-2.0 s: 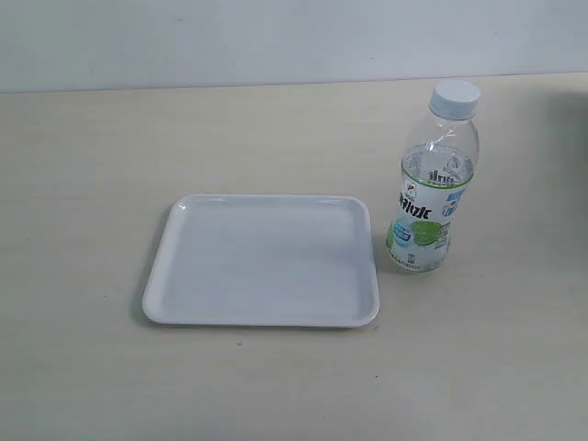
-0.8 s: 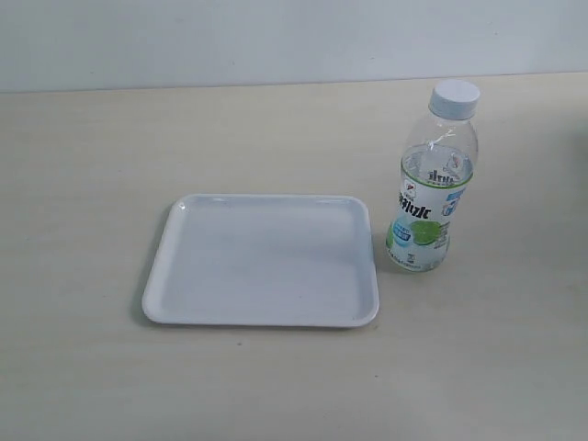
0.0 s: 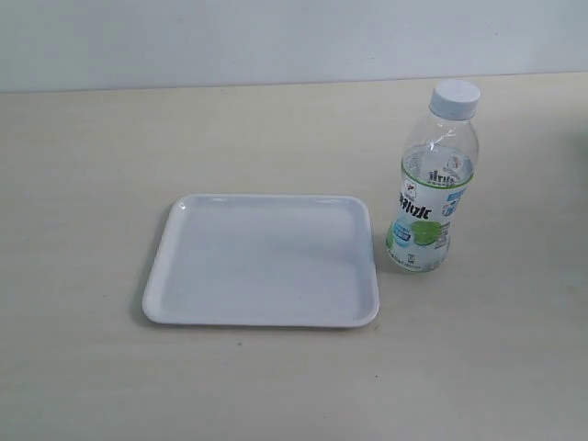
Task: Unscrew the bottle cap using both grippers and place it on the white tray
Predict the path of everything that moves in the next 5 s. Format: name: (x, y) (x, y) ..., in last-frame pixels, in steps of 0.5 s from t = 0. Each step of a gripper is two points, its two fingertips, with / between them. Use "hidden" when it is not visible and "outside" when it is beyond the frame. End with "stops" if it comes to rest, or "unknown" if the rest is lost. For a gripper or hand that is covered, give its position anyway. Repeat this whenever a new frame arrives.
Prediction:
clear plastic bottle with lime label: (434, 186) (434, 186) (434, 186) (434, 186) (434, 186) (434, 186) (430, 189) (423, 186) (412, 171) (409, 172) (411, 182)
white bottle cap: (455, 99) (455, 99) (455, 99) (455, 99) (455, 99) (455, 99) (453, 100) (446, 96) (430, 82) (407, 86) (406, 94)
robot's right gripper: outside outside outside (514, 238)/(521, 236) (446, 260)/(521, 235) (399, 224)/(460, 202) (383, 210)/(437, 187) (386, 210)/(421, 193) (377, 197)/(409, 168) (387, 209)/(415, 176) (385, 212)/(412, 179)

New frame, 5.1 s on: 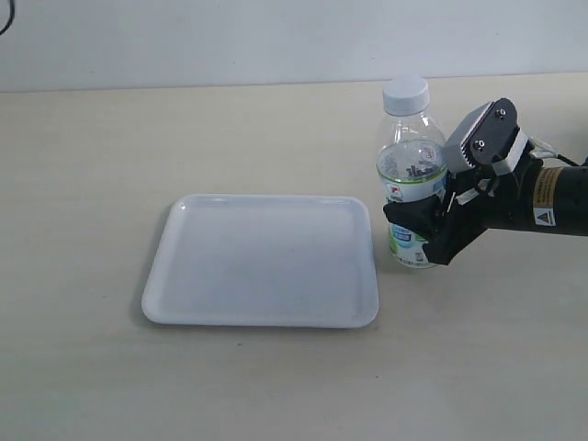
white bottle cap: (405, 96) (405, 96) (404, 97) (400, 103) (397, 108) stops
robot's left gripper: outside outside (68, 38)/(120, 65) (292, 45)/(338, 64) (345, 77)/(394, 93) (361, 70)/(411, 83) (377, 85)/(429, 101) (377, 90)/(428, 106) (375, 97)/(426, 113) (380, 99)/(420, 110) (378, 101)/(421, 107)
robot's right gripper: (385, 211)/(412, 178) (386, 212)/(413, 179) (385, 214)/(412, 180) (383, 220)/(408, 184) stops

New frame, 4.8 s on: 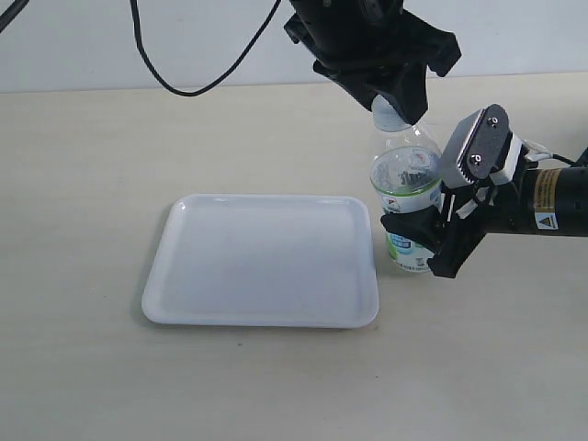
robot's left gripper: (380, 99)/(420, 110) (376, 106)/(424, 103) (373, 114)/(425, 97) (373, 116)/(425, 96) (337, 92)/(423, 115) (367, 87)/(420, 125) (381, 95)/(411, 116) (384, 96)/(415, 116) (375, 103)/(419, 108) (371, 112)/(422, 98) (371, 112)/(422, 96)

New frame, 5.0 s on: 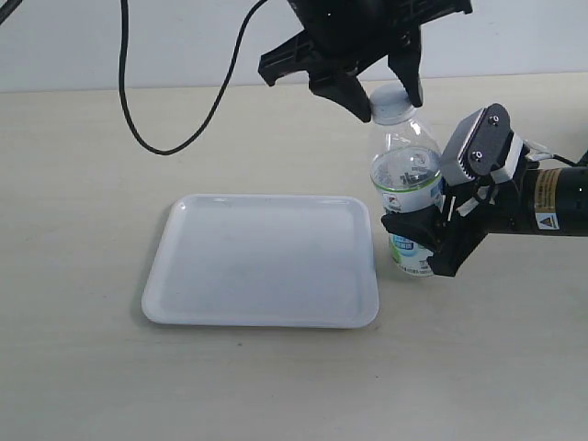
robot's left gripper: (371, 112)/(422, 96) (352, 103)/(447, 112) (363, 86)/(428, 131) (371, 88)/(426, 129) (383, 96)/(413, 118) (377, 103)/(419, 111) (371, 119)/(422, 96) (370, 129)/(468, 100) (359, 91)/(416, 117) (372, 90)/(427, 117) (373, 97)/(428, 124)

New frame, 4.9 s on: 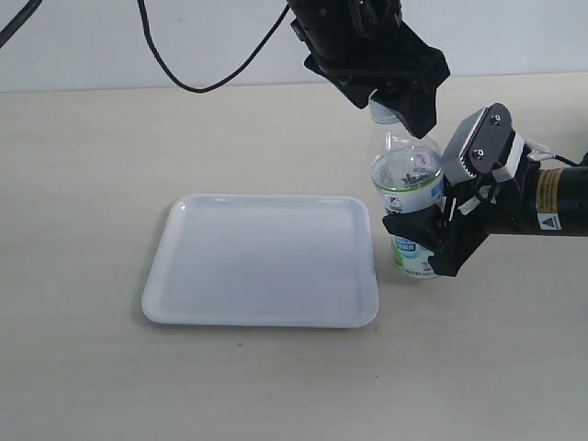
robot's left gripper: (373, 98)/(428, 124) (385, 99)/(419, 115) (381, 101)/(421, 111) (375, 108)/(424, 101) (377, 119)/(427, 94) (357, 132)/(464, 100) (365, 71)/(440, 100) (370, 72)/(421, 123) (381, 89)/(420, 130) (388, 92)/(422, 126) (391, 92)/(416, 117)

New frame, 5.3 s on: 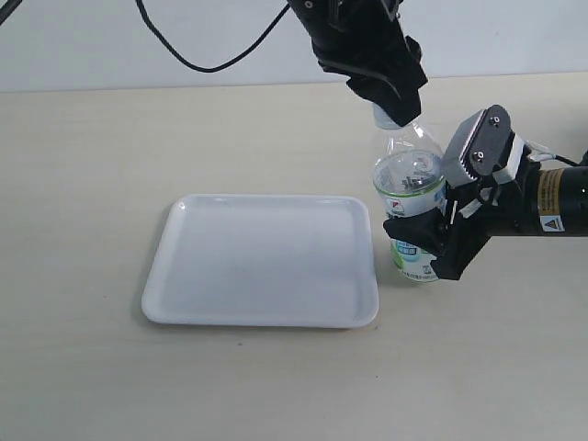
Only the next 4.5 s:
white bottle cap: (396, 107) (387, 107) (381, 105) (382, 105) (383, 105) (386, 102) stops
robot's left gripper: (390, 92)/(416, 116) (368, 99)/(410, 105) (362, 108)/(411, 95) (364, 116)/(412, 89) (350, 126)/(443, 83) (356, 82)/(440, 108) (355, 54)/(394, 115) (367, 75)/(409, 125) (382, 86)/(405, 111) (380, 90)/(408, 105)

